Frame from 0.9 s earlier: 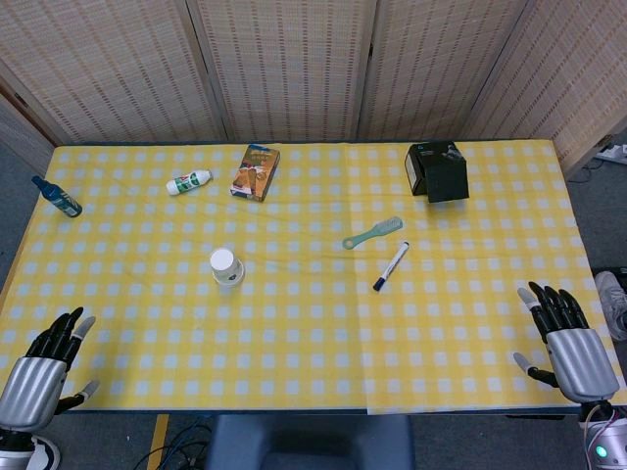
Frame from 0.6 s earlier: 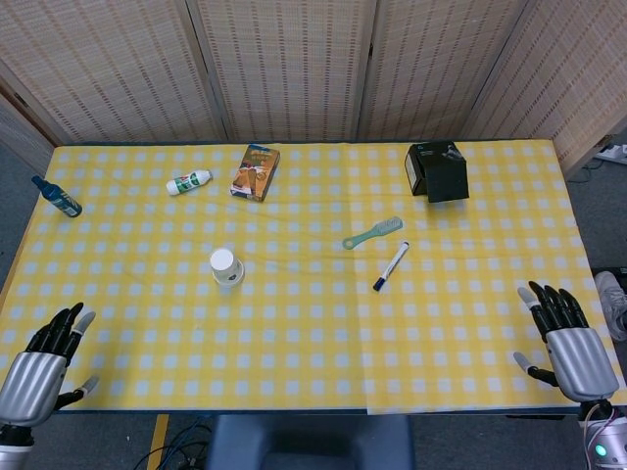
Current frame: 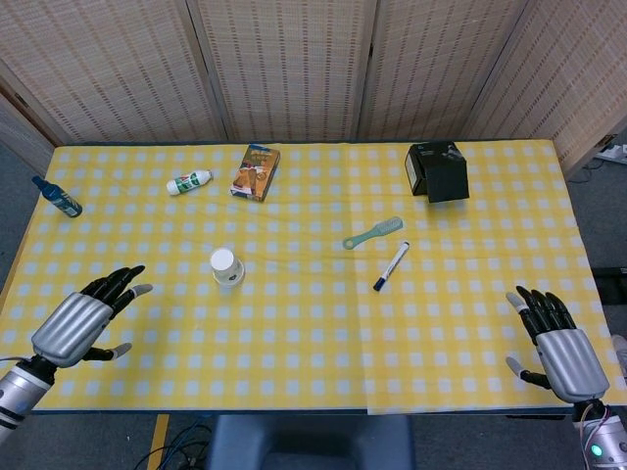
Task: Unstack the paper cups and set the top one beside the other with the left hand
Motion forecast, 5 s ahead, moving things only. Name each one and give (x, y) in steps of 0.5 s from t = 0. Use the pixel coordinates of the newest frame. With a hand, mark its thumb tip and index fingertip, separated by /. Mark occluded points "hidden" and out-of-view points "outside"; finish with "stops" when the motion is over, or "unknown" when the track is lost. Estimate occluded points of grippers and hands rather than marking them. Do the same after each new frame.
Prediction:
white paper cup: (226, 267) (226, 267) (226, 267) (226, 267) (226, 267) (226, 267) (226, 267) (225, 266) (222, 264) (207, 256) (189, 248)
left robot hand: (130, 346)/(152, 287) (171, 304)/(200, 255) (202, 291)/(231, 246) (209, 287)/(238, 244) (210, 277)/(236, 241) (213, 274)/(233, 247) (213, 272)/(230, 248) (212, 271)/(229, 248) (208, 270)/(225, 246) (194, 266)/(209, 239) (177, 258)/(191, 230)
right robot hand: (507, 358)/(507, 294) (510, 349)/(513, 283) (509, 344)/(512, 278) (515, 345)/(519, 280) (514, 345)/(518, 279) (514, 345)/(518, 279) (515, 345)/(519, 279) (515, 345)/(519, 280) (514, 348)/(518, 282) (512, 350)/(516, 284) (510, 350)/(513, 284)

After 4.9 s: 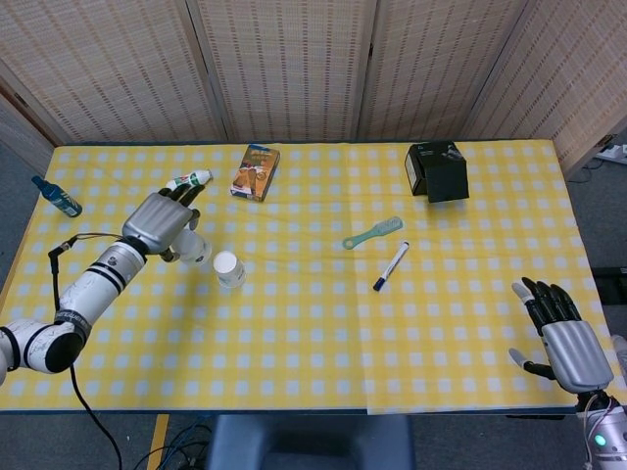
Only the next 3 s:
white paper cup: (190, 246) (186, 259) (186, 267) stops
left robot hand: (178, 256)/(192, 228) (173, 267)/(186, 240) (171, 274)/(184, 247) (175, 272)/(186, 247) (174, 275)/(193, 239) (166, 274)/(192, 221) (109, 300)/(109, 233)

